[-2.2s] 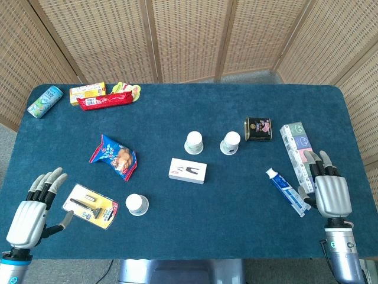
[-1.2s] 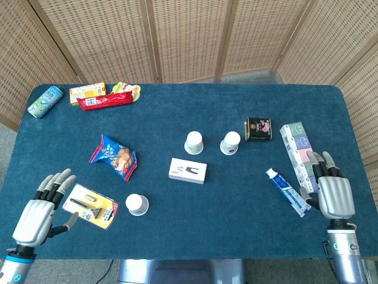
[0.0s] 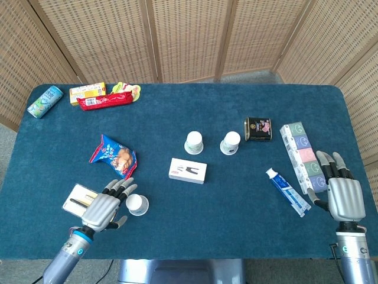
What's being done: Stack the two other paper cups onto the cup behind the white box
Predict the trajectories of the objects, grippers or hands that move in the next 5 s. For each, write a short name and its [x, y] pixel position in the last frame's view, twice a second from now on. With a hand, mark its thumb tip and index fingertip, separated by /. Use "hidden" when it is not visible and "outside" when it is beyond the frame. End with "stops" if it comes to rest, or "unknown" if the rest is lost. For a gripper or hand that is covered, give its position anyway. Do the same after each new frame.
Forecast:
white paper cup: [137, 205] [137, 205] [137, 204] [138, 202] [139, 194] [144, 170] [159, 155] [176, 143] [188, 137] [193, 139] [194, 142]
left robot hand: [126, 217]/[136, 186] [137, 216]/[147, 189] [140, 213]/[149, 192] [140, 209]/[148, 190] [140, 200]/[147, 182] [145, 178]/[152, 158] [160, 163]/[168, 143] [178, 150]/[185, 131] [190, 144]/[198, 125] [196, 146]/[205, 125] [193, 150]/[203, 125]

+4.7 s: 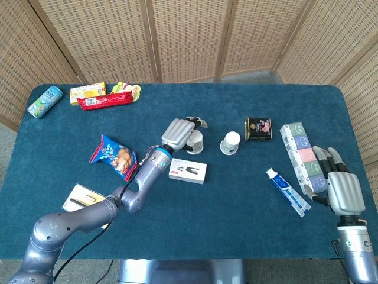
left robot hand: [197, 148]/[207, 127] [190, 151]/[200, 124] [179, 153]/[189, 123] [157, 160]/[165, 126] [126, 169]/[132, 133] [113, 172]/[116, 135] [109, 173]/[110, 135] [105, 173]/[106, 136] [99, 173]/[98, 135] [94, 173]/[92, 135] [94, 173]/[92, 135]
right robot hand: [305, 185]/[314, 147] [304, 187]/[312, 148] [298, 186]/[304, 148] [281, 183]/[282, 146] [260, 174]/[259, 137] [239, 164]/[236, 129] [229, 154]/[223, 120] [228, 152]/[221, 120] [227, 153]/[221, 122] [226, 154]/[221, 135] [227, 152]/[222, 138]

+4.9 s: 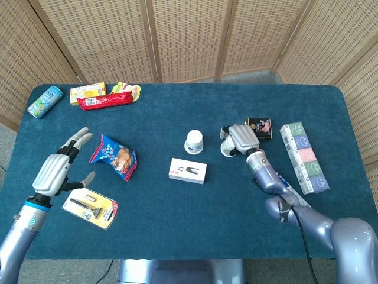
white paper cup: [231, 145] [232, 146] [230, 146] [220, 144] [215, 139] [208, 135] [199, 133] [195, 134] [195, 137] [194, 140] [194, 140]
left robot hand: [94, 173]/[92, 135] [94, 173]/[92, 135] [96, 174]/[94, 136] [94, 176]/[93, 138] [97, 176]/[96, 138] [99, 176]/[99, 138] [100, 176]/[99, 138] [97, 175]/[97, 138] stops
right robot hand: [227, 152]/[221, 138] [228, 152]/[223, 139] [226, 151]/[220, 138] [216, 148]/[211, 136] [211, 143]/[205, 131] [203, 139]/[196, 127] [194, 137]/[187, 126] [190, 137]/[184, 126] [189, 139]/[182, 125] [192, 138]/[182, 117] [205, 129]/[198, 103]

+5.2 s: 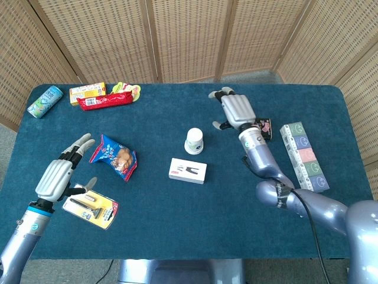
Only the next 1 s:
left robot hand: [96, 178]/[94, 141] [88, 182]/[84, 146] [76, 194]/[71, 157]
right robot hand: [214, 123]/[209, 96] [242, 130]/[239, 103] [271, 148]/[270, 119]

